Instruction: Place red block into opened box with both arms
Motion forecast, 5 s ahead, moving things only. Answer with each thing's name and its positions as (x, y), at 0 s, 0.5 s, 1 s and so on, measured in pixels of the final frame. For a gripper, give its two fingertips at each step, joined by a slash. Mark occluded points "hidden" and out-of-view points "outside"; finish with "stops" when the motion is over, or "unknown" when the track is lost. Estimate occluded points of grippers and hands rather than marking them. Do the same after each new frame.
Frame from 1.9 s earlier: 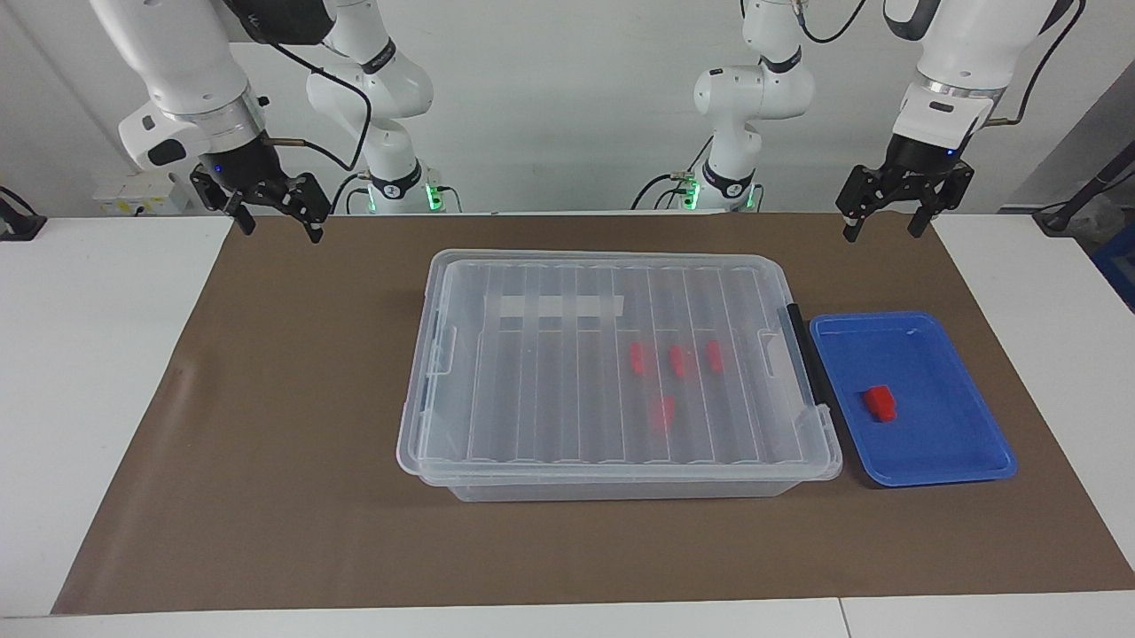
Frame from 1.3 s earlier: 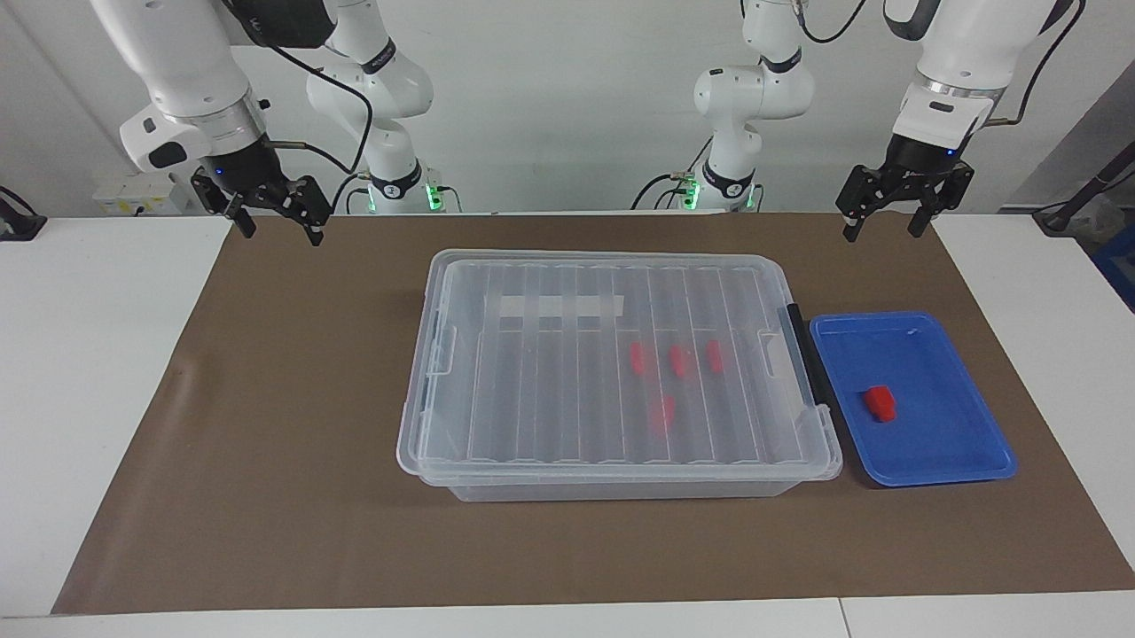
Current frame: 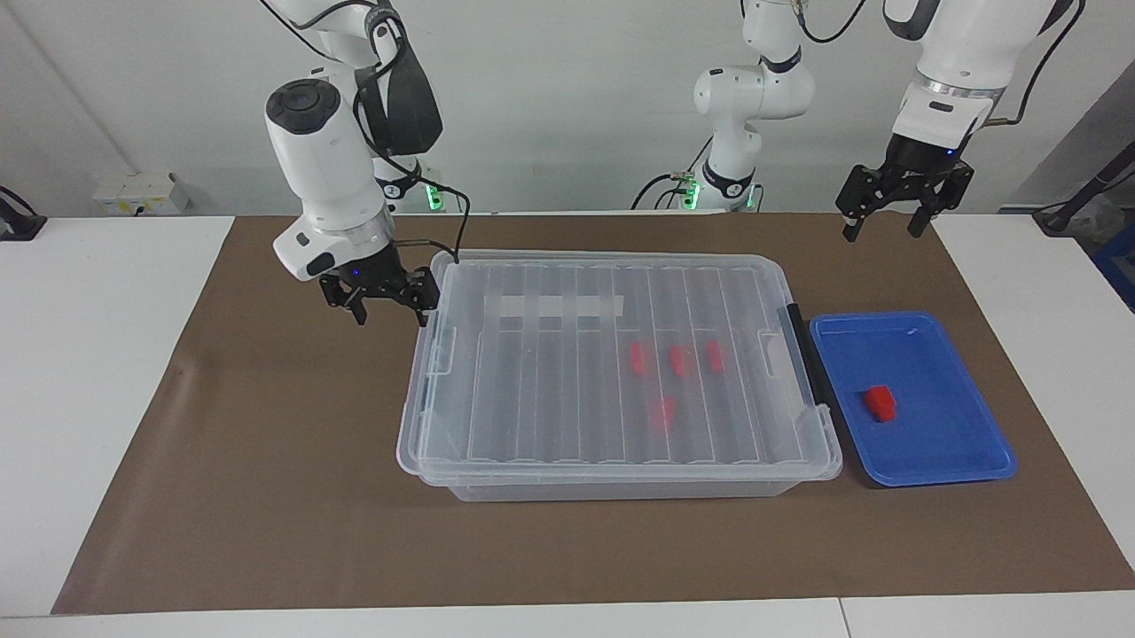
clear plastic lid: (612, 356) (612, 356) (612, 356) (610, 356) (572, 356) (526, 356) (481, 356) (466, 356) stops
robot's left gripper: (854, 237)/(915, 232) (854, 237)/(915, 232) (854, 237)/(915, 232) (855, 237)/(915, 232) (868, 254)/(926, 248) (872, 312)/(925, 304) (891, 338)/(945, 332) (867, 364)/(916, 359) (858, 382)/(905, 376) (861, 398)/(908, 391) (861, 402)/(906, 395)
robot's right gripper: (366, 321)/(422, 324) (380, 337)/(433, 339) (381, 338)/(434, 340) (372, 340)/(427, 341) (337, 347)/(393, 345) (285, 351)/(342, 346) (246, 352)/(305, 343) (228, 352)/(287, 341) (226, 349)/(286, 338) (242, 315)/(302, 313) (256, 283)/(318, 287)

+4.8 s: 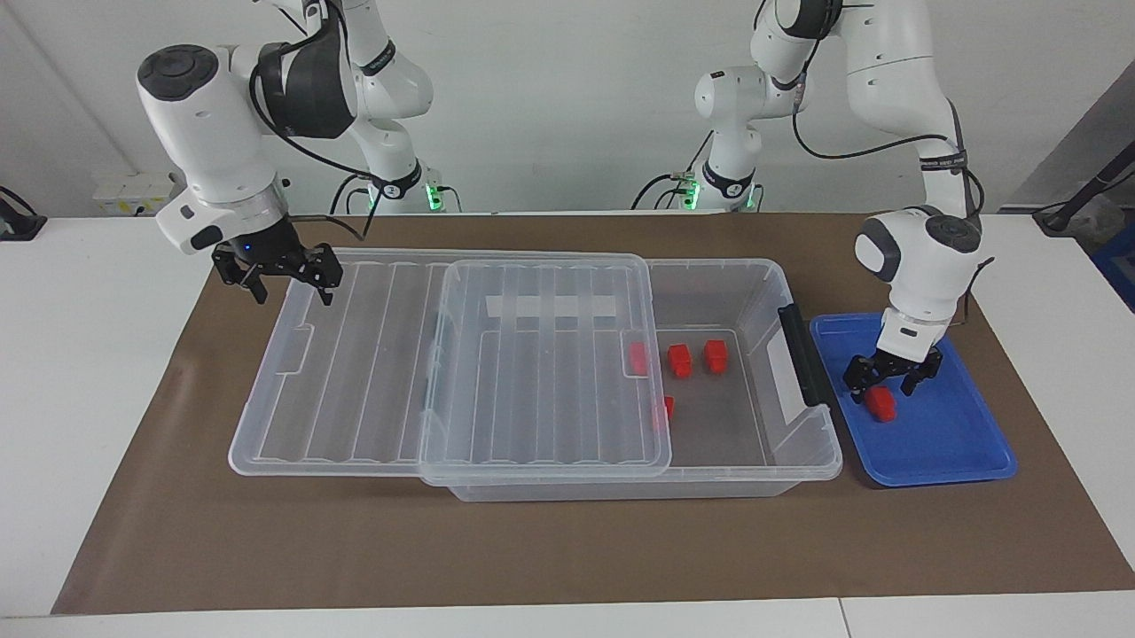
red block: (880, 402) (880, 402) (885, 404) (905, 379) (880, 337) (779, 347) (745, 386) (738, 417) (728, 429) stops
robot's left gripper: (861, 401)/(907, 394) (864, 405)/(903, 398) (875, 407)/(892, 404) (905, 376)/(924, 374) (875, 334)/(892, 329) (760, 344)/(776, 336) (738, 386)/(753, 378) (726, 425)/(742, 418) (717, 435)/(733, 430) (717, 435)/(733, 429) (705, 435)/(748, 420)
robot's right gripper: (265, 299)/(326, 301) (242, 259)/(305, 265) (236, 228)/(301, 234) (235, 231)/(299, 238) (236, 232)/(300, 239) (237, 232)/(301, 239) (242, 244)/(289, 249) (246, 264)/(253, 265) (247, 282)/(247, 282) (231, 315)/(232, 315) (228, 348)/(228, 348)

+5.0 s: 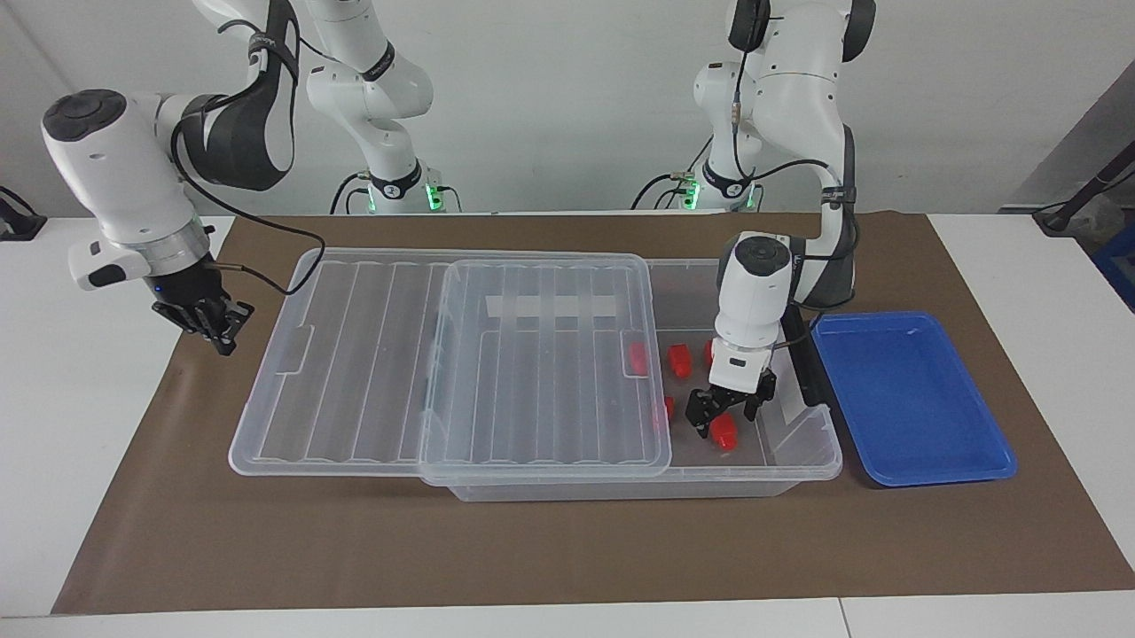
clear plastic lid: (463, 356) (463, 356) (463, 356) (468, 356) (500, 356) (542, 356) (574, 356) (593, 356) (604, 356) stops
robot's left gripper: (705, 435)/(748, 420) (705, 431)/(748, 414) (723, 392)/(767, 372) (777, 355)/(812, 326) (898, 310)/(940, 285) (901, 302)/(959, 294) (850, 289)/(911, 290) (864, 223)/(931, 229) (853, 218)/(919, 229) stops
robot's right gripper: (228, 350)/(228, 350) (234, 360)/(235, 360) (244, 362)/(244, 363) (262, 364)/(262, 364) (300, 358)/(301, 358) (348, 354)/(349, 354) (382, 348)/(382, 348) (397, 345)/(397, 345) (409, 342)/(409, 342) stops

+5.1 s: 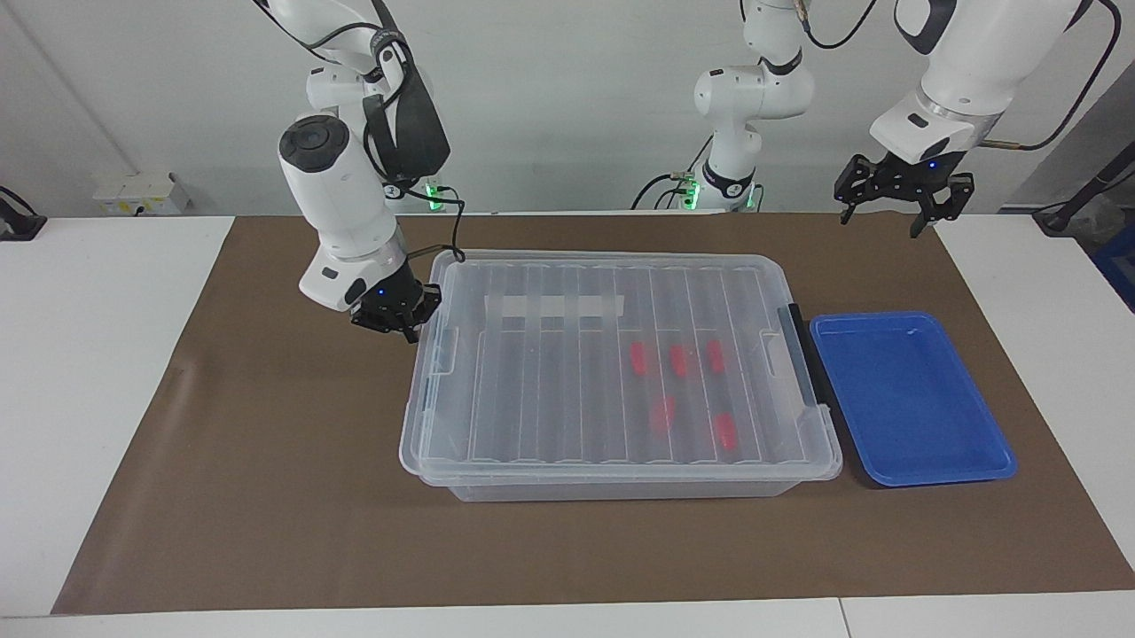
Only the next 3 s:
robot's right gripper: (413, 339)/(413, 339) (382, 313)/(383, 313) (306, 302)/(346, 304) (248, 247)/(313, 255) (237, 225)/(303, 233) stops

